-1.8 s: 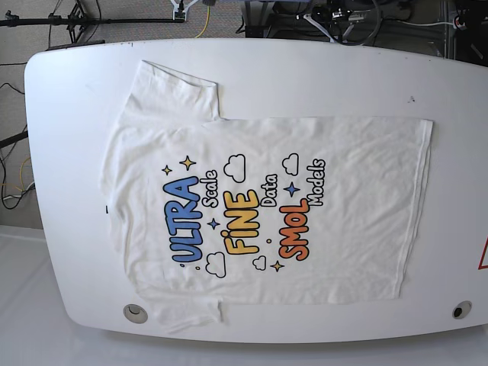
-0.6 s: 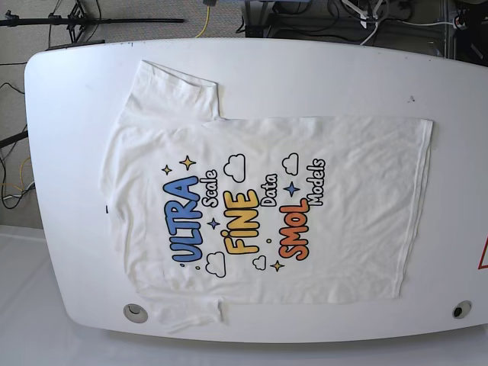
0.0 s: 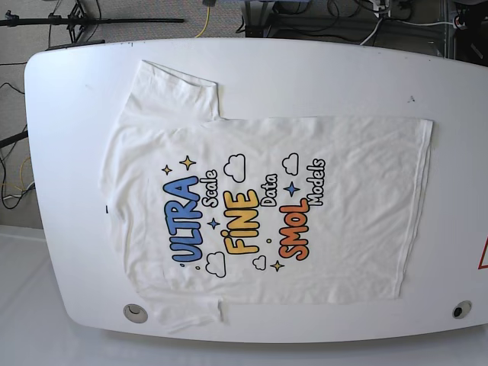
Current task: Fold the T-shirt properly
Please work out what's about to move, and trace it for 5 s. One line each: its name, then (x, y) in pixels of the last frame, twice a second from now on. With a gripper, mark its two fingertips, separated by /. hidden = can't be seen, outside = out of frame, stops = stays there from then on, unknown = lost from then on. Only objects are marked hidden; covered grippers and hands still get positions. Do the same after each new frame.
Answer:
robot's left gripper: outside outside (387, 5)/(387, 5) (403, 14)/(403, 14) (398, 28)/(398, 28) (404, 31)/(404, 31) (409, 54)/(406, 53) (421, 63)/(395, 57) (418, 64)/(399, 61) (438, 93)/(412, 87) (442, 115)/(415, 109)
robot's right gripper: outside outside outside outside outside outside (122, 26)/(120, 27) (125, 60)/(103, 64) (117, 75)/(99, 75) (129, 73)/(111, 74) (139, 89)/(121, 90)

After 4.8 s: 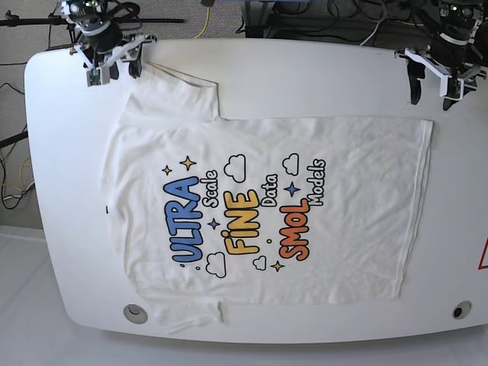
robot's left gripper: (443, 107)/(416, 101) (438, 125)/(412, 118) (431, 120)/(405, 114) (428, 116)/(402, 108) (423, 121)/(398, 114) (424, 120)/(398, 113) (423, 122)/(398, 116) (451, 110)/(429, 113) (460, 109)/(441, 114) (459, 103)/(443, 110) (454, 112)/(438, 118)
robot's right gripper: (136, 76)/(118, 78) (137, 83)/(119, 85) (124, 93)/(106, 94) (139, 85)/(122, 85) (139, 82)/(122, 82) (145, 79)/(129, 78) (153, 78)/(144, 78) (151, 79)/(150, 79) stops

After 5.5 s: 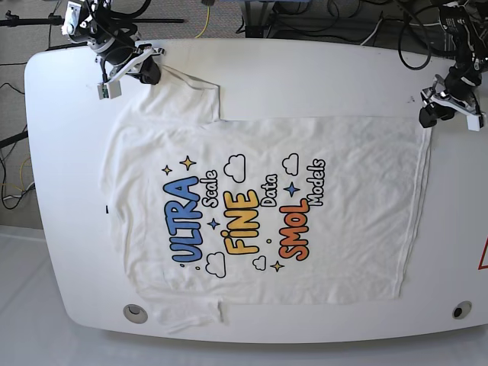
white printed T-shirt: (255, 202) (255, 202) (255, 202) (255, 202) (255, 202) (252, 197) (245, 186) stops
robot's left gripper: (443, 117)/(427, 123) (434, 120)/(418, 127) (421, 123)/(420, 123) (420, 123)/(420, 123) (419, 121)/(419, 121) (420, 106)/(419, 106) (418, 87)/(418, 87) (427, 78)/(427, 78) (451, 92)/(450, 92) (454, 91)/(440, 95) (452, 88)/(440, 91)
robot's right gripper: (156, 80)/(155, 80) (156, 80)/(154, 80) (156, 80)/(155, 80) (156, 81)/(155, 81) (155, 81)/(154, 81) (142, 72)/(141, 72) (136, 60)/(135, 60) (141, 59)/(140, 59) (141, 64)/(140, 64) stops

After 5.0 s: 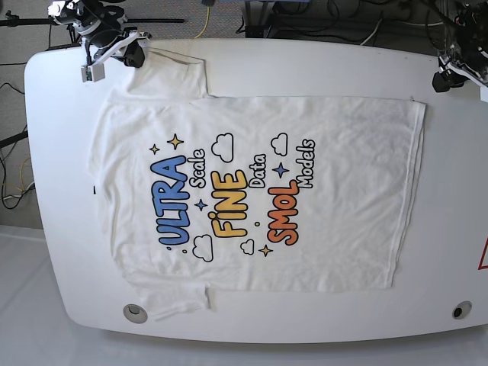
robot's left gripper: (452, 88)/(440, 91) (450, 86)/(437, 89) (439, 89)/(427, 92) (436, 92)/(425, 95) (430, 93)/(423, 94) (426, 93)/(426, 93) (425, 93)/(425, 93) (432, 102)/(431, 102) (447, 106)/(436, 107) (442, 99)/(434, 100) (437, 97)/(432, 98)

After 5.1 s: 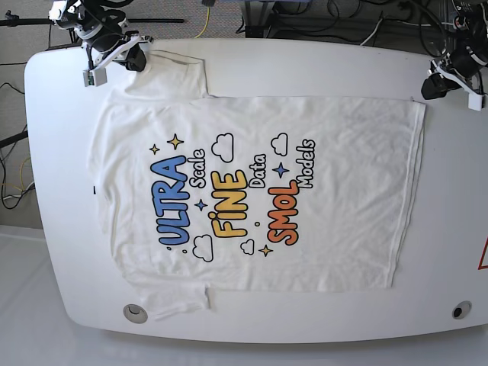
white printed T-shirt: (245, 185) (245, 185) (245, 185) (245, 185) (245, 185) (245, 185) (245, 185) (244, 179) (242, 175) stops
robot's left gripper: (433, 98)/(427, 99) (426, 99)/(417, 100) (421, 103)/(413, 104) (409, 104)/(402, 105) (407, 103)/(407, 103) (406, 103)/(406, 103) (411, 105)/(411, 105) (428, 89)/(428, 89) (435, 90)/(435, 90) (420, 126)/(420, 126) (419, 111)/(419, 111)
robot's right gripper: (142, 69)/(142, 69) (143, 69)/(142, 69) (143, 68)/(142, 68) (143, 68)/(142, 68) (143, 66)/(142, 66) (143, 65)/(142, 65) (144, 65)/(143, 65) (140, 50)/(139, 51) (137, 54)/(136, 54) (132, 97)/(131, 97) (149, 90)/(148, 90)

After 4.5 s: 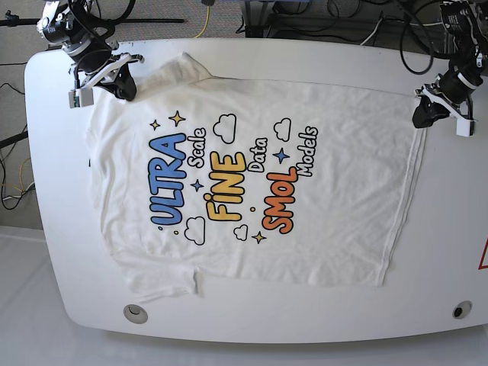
white printed T-shirt: (242, 175) (242, 175) (242, 175) (242, 175) (242, 175) (242, 175) (242, 175) (242, 175) (243, 175) (247, 173) (251, 170)
robot's left gripper: (419, 126)/(419, 126) (420, 111)/(420, 111) (447, 117)/(447, 117) (461, 104)/(446, 107) (447, 102)/(430, 104) (439, 113)/(422, 115) (425, 123)/(409, 124) (417, 118)/(408, 118) (411, 113)/(411, 113) (423, 108)/(423, 108) (423, 107)/(423, 107)
robot's right gripper: (132, 98)/(131, 98) (148, 89)/(147, 89) (149, 94)/(148, 94) stops

